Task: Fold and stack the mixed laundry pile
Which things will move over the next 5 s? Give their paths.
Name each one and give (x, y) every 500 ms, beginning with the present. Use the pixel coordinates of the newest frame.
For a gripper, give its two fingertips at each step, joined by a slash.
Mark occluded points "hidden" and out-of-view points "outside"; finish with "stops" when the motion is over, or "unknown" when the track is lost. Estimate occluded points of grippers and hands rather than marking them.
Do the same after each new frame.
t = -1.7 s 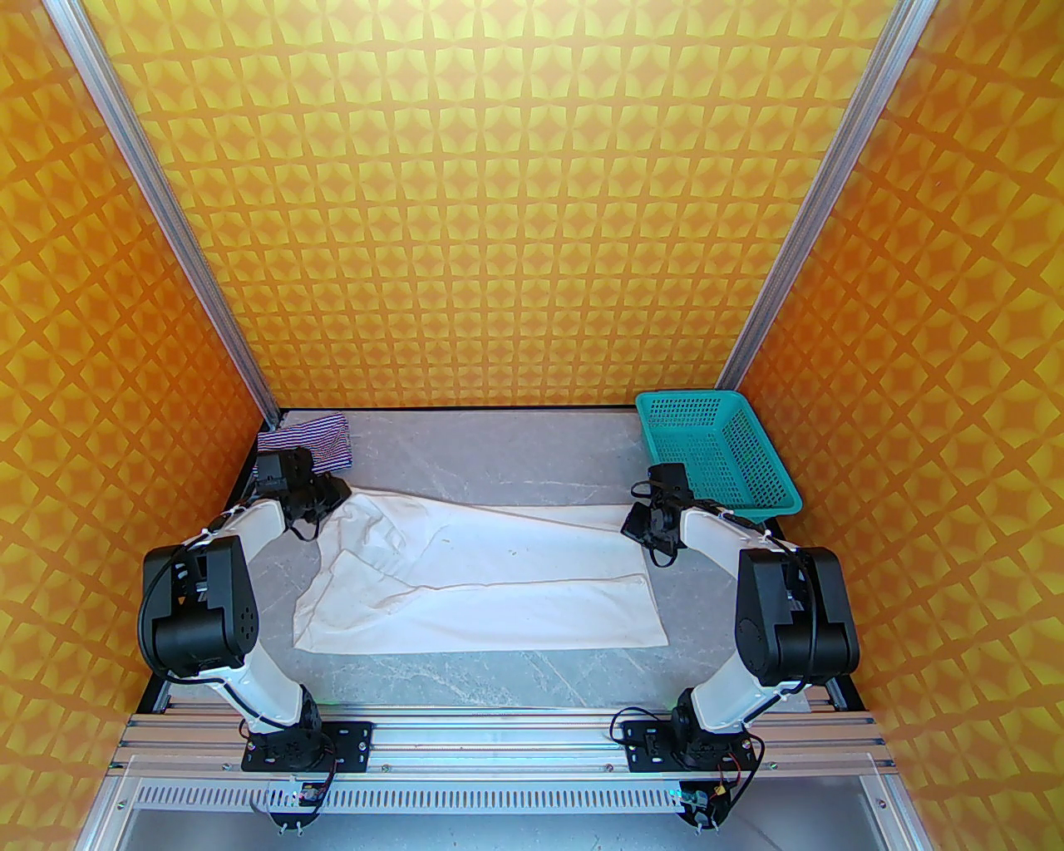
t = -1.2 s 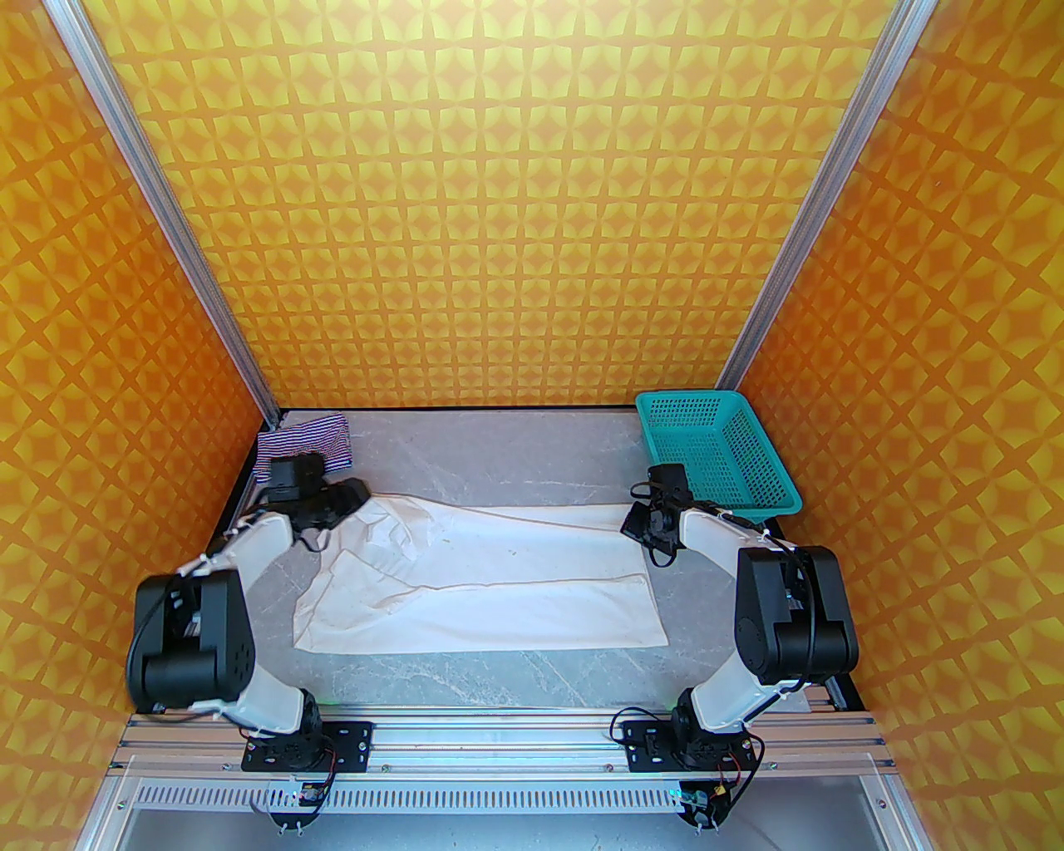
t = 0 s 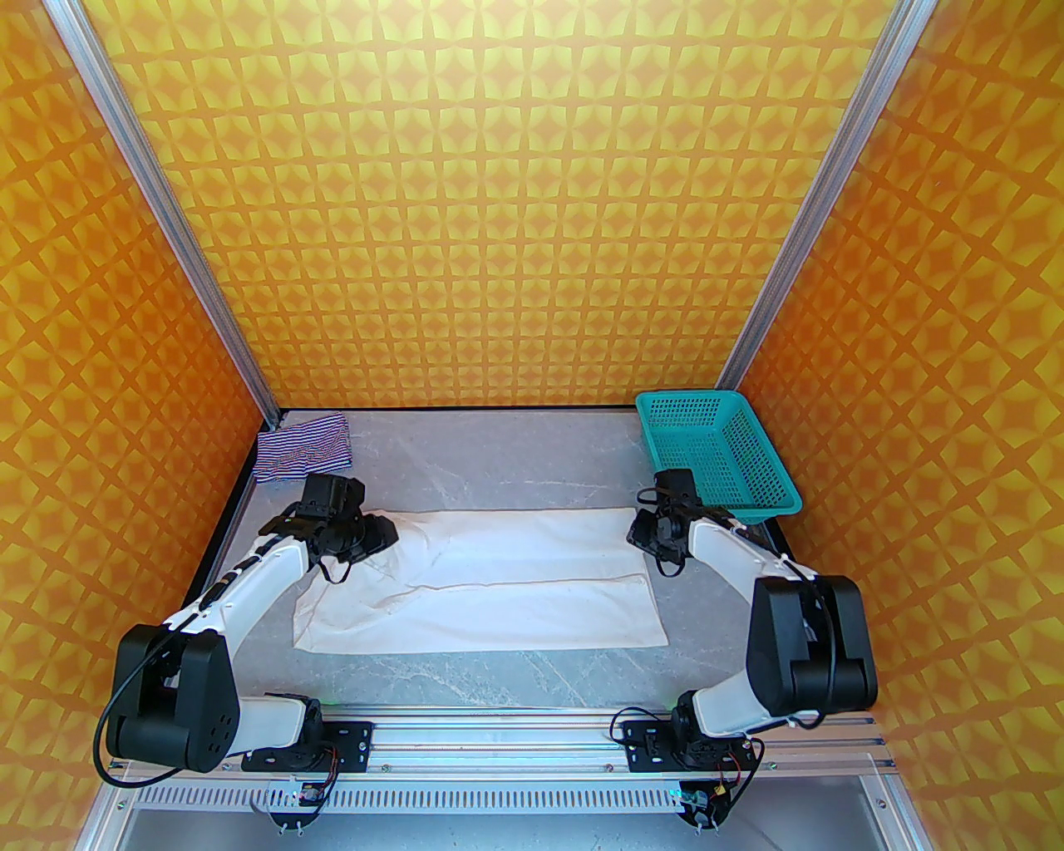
white garment: (479, 582) (485, 563) (492, 543) (495, 532) (495, 532) (491, 536) (481, 545) (477, 553) stops
left gripper: (396, 535)/(394, 540) (407, 506)/(404, 511) (417, 476)/(414, 481) (435, 447)/(433, 452) (447, 424)/(445, 428) (440, 425)/(438, 430) (442, 449)/(441, 454) (454, 446)/(452, 452) (465, 444)/(463, 451) (462, 438)/(461, 445) (438, 477)/(437, 484)
right gripper: (628, 537)/(630, 540) (620, 550)/(622, 554) (612, 564)/(615, 568) (586, 581)/(589, 587) (558, 584)/(561, 590) (551, 577)/(554, 582) (522, 602)/(525, 608) (523, 566)/(525, 573) (524, 531)/(525, 537) (513, 488)/(515, 493) (512, 471)/(513, 476)

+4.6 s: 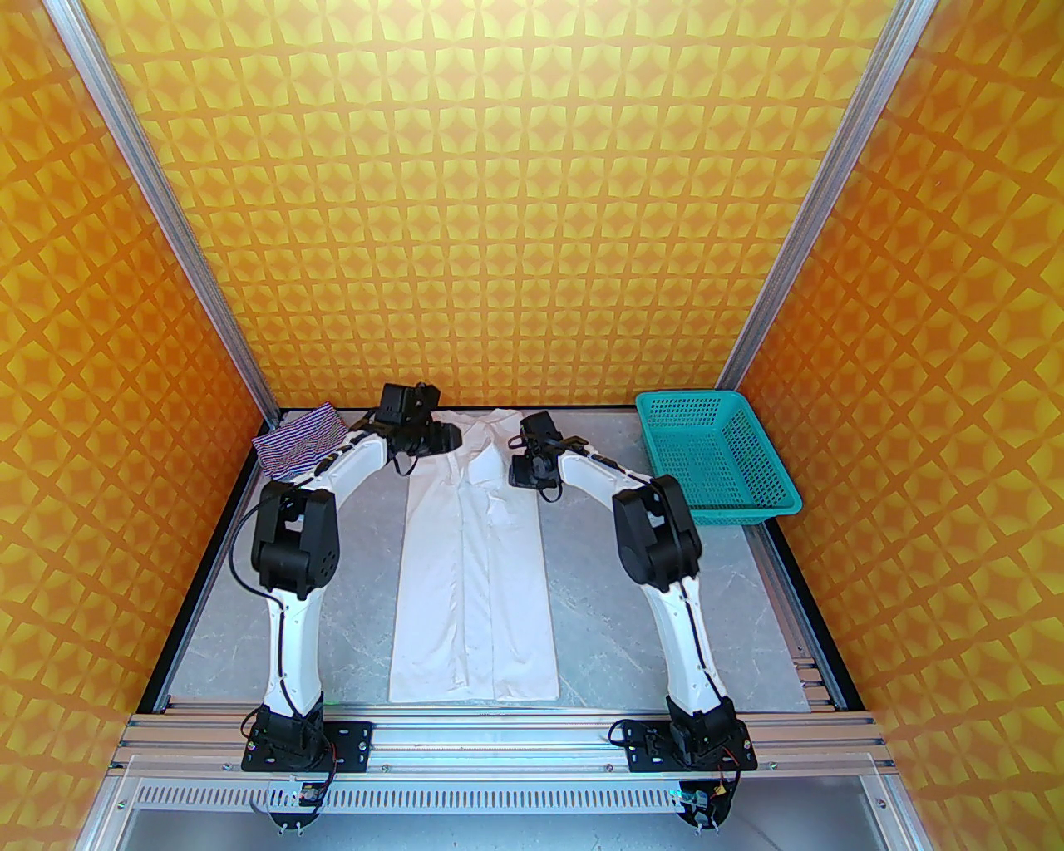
white garment: (474, 562) (476, 560) (474, 562) (474, 562) (474, 562) (474, 562) (474, 562) (475, 562) (476, 560) (474, 532) (472, 497)
left gripper: (460, 437)/(460, 444) (432, 487)/(431, 494) (414, 547)/(414, 555) (409, 592)/(409, 602) (416, 632)/(411, 645) (418, 657)/(404, 671) (415, 668)/(400, 680) (413, 675)/(407, 680) (415, 661)/(412, 665) (412, 597)/(409, 602) (407, 522)/(406, 527)
right gripper: (510, 479)/(512, 484) (512, 469)/(514, 474) (544, 519)/(545, 529) (562, 590)/(567, 603) (544, 647)/(550, 661) (533, 667)/(542, 684) (533, 682)/(544, 696) (538, 689)/(543, 695) (539, 682)/(542, 687) (536, 616)/(538, 621) (532, 535)/(534, 540)

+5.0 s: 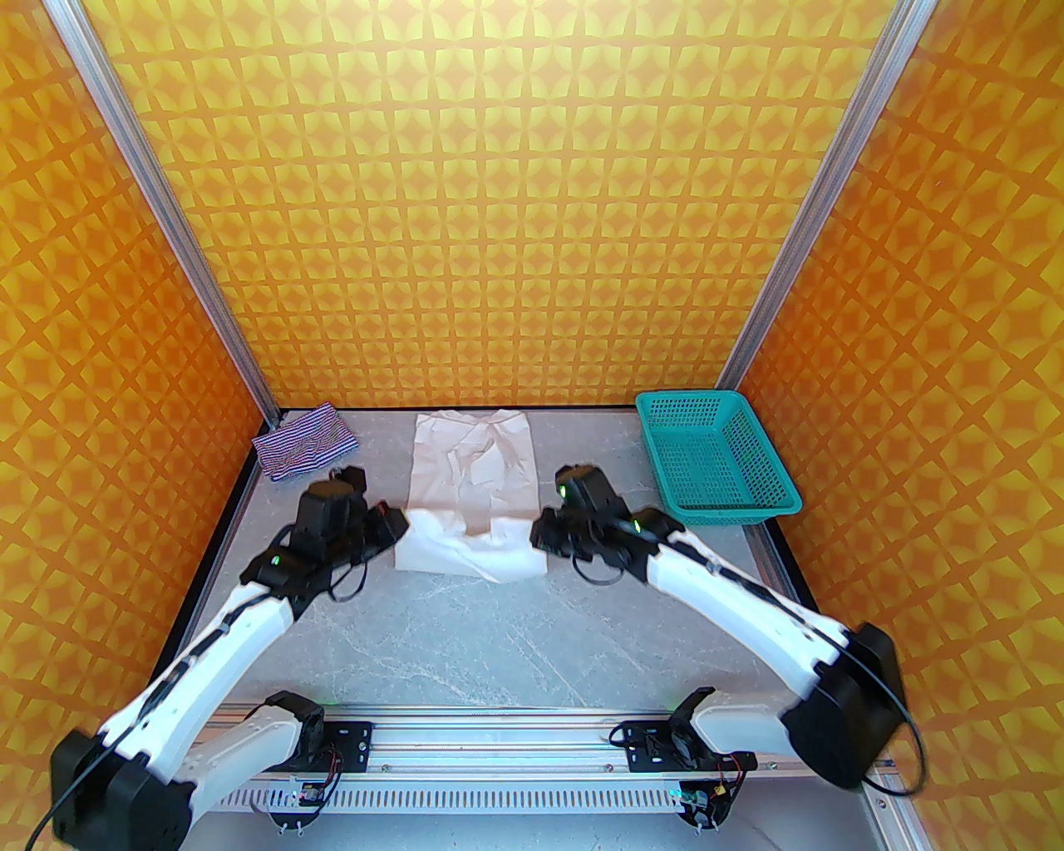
left gripper: (407, 522)/(406, 527) (411, 490)/(409, 494) (413, 481)/(411, 485) (418, 479)/(414, 485) (427, 479)/(423, 487) (435, 478)/(430, 488) (431, 467)/(427, 479) (442, 482)/(440, 493) (450, 488)/(448, 497) (441, 505)/(439, 516) (425, 541)/(418, 557)
right gripper: (532, 535)/(534, 540) (515, 490)/(517, 495) (515, 475)/(519, 482) (513, 469)/(519, 478) (504, 471)/(511, 480) (498, 473)/(506, 482) (517, 469)/(525, 480) (499, 482)/(506, 491) (510, 486)/(515, 494) (536, 508)/(545, 521) (550, 545)/(567, 567)

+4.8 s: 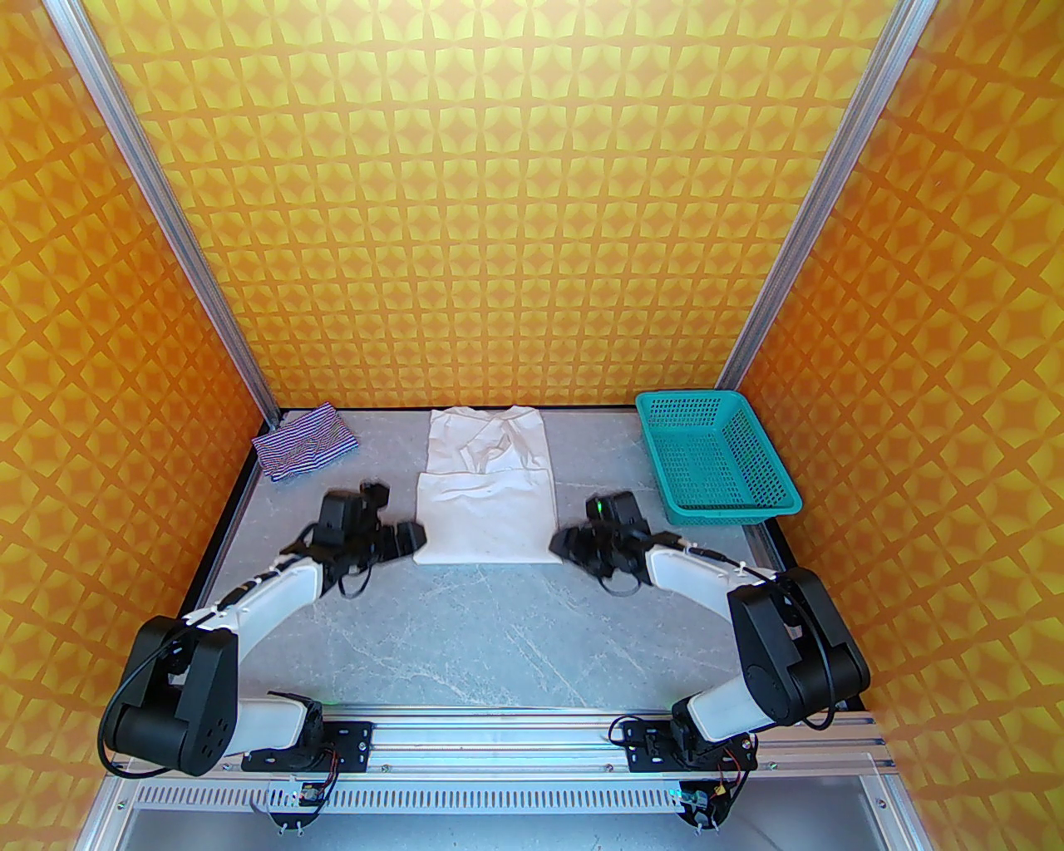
white garment: (487, 487) (487, 487) (487, 487) (488, 489) (503, 515) (505, 496) (504, 484) (503, 480) (502, 477) stops
left gripper: (424, 532)/(421, 547) (427, 553)/(414, 572) (433, 547)/(420, 562) (428, 550)/(424, 555) (431, 567)/(430, 572) (439, 486)/(437, 491) (446, 445)/(444, 450) (441, 432)/(435, 440) (434, 420)/(422, 434) (471, 452)/(460, 464) (449, 445)/(439, 460)
right gripper: (550, 542)/(564, 562) (550, 550)/(572, 575) (550, 548)/(565, 567) (557, 550)/(560, 555) (575, 576)/(578, 582) (567, 497)/(570, 502) (557, 446)/(560, 451) (558, 434)/(565, 442) (560, 427)/(574, 439) (540, 444)/(555, 459) (550, 431)/(564, 450)

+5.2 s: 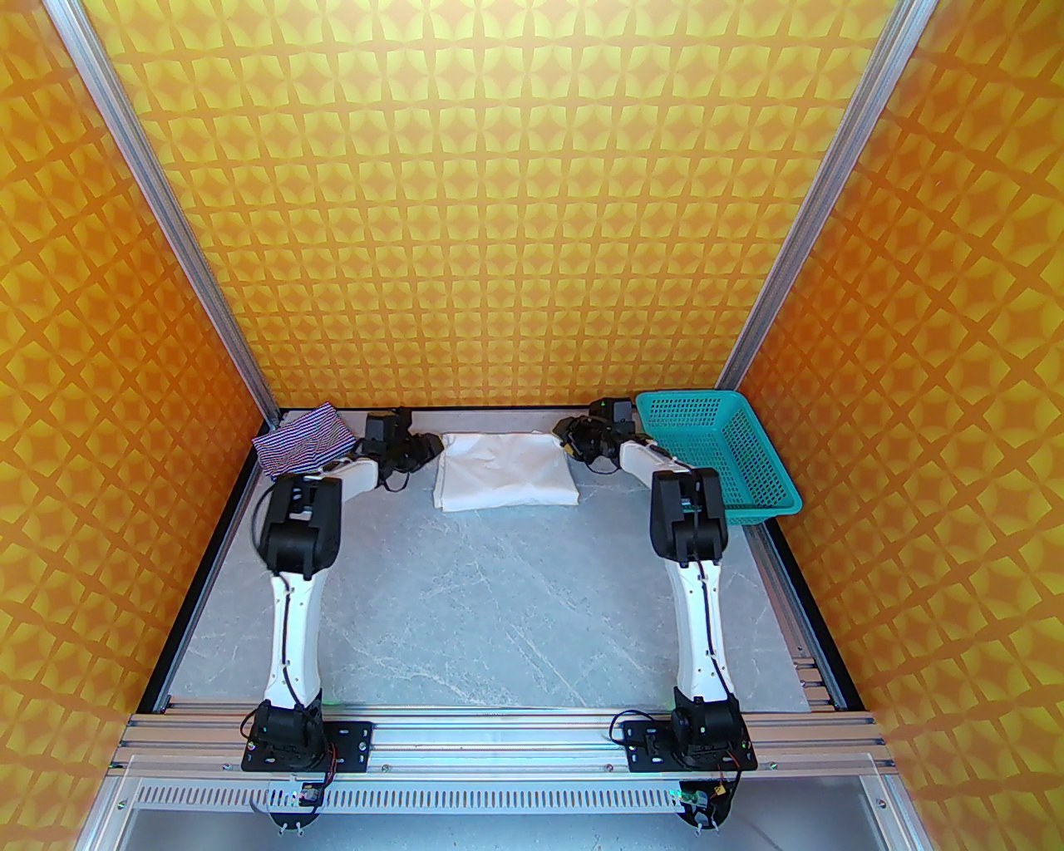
white garment: (505, 470) (505, 470) (503, 471) (501, 473) (499, 474) (497, 476) (489, 477) (446, 464) (395, 447) (348, 440) (322, 449)
left gripper: (442, 444)/(432, 459) (416, 460)/(402, 475) (423, 465)/(409, 486) (430, 469)/(417, 496) (437, 474)/(424, 507) (449, 482)/(440, 499) (445, 477)/(441, 484) (407, 456)/(405, 461) (362, 432)/(360, 437) (314, 422)/(312, 427) (281, 429)/(277, 437)
right gripper: (555, 431)/(570, 454) (459, 467)/(474, 484) (453, 468)/(467, 487) (447, 468)/(459, 490) (441, 469)/(452, 494) (448, 478)/(451, 503) (515, 470)/(521, 485) (528, 464)/(535, 477) (522, 460)/(531, 472) stops

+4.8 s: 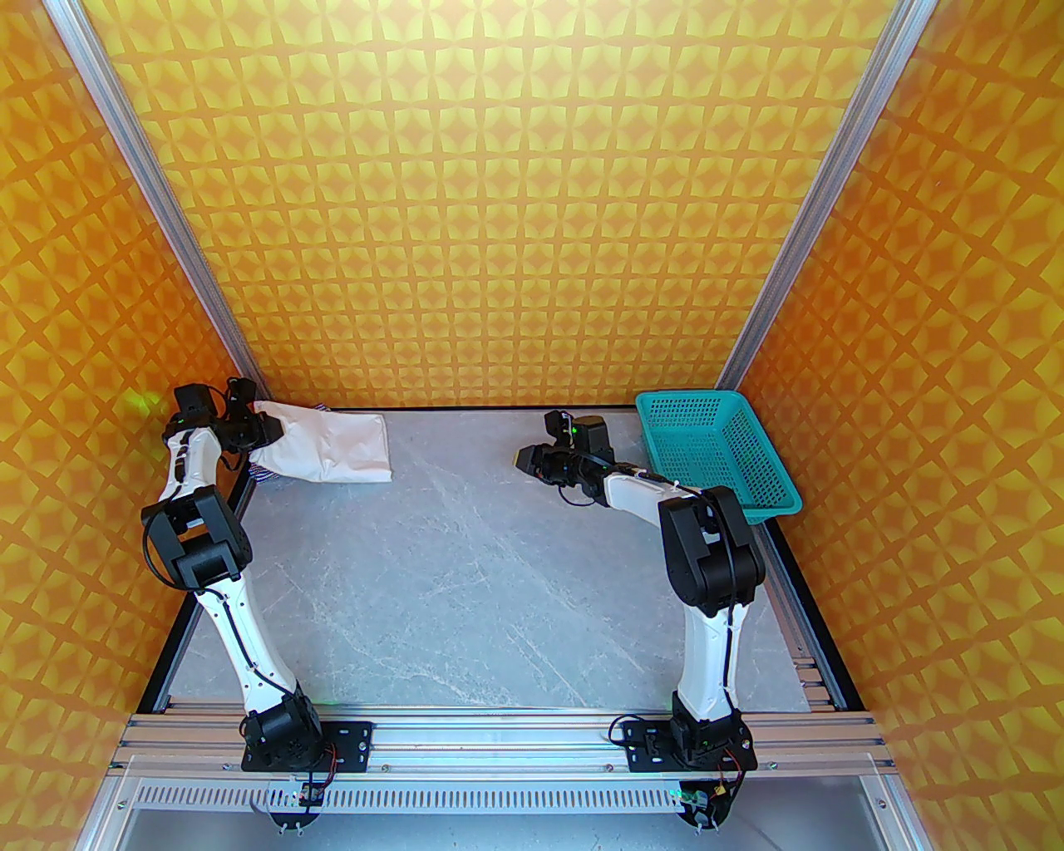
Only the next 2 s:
left gripper: (283, 429)/(281, 434) (278, 429)/(271, 442) (312, 466)/(307, 480) (347, 503)/(344, 518) (359, 520)/(356, 535)
right gripper: (517, 460)/(527, 472) (517, 464)/(527, 475) (568, 498)/(572, 512) (618, 532)/(618, 548) (623, 521)/(621, 541)

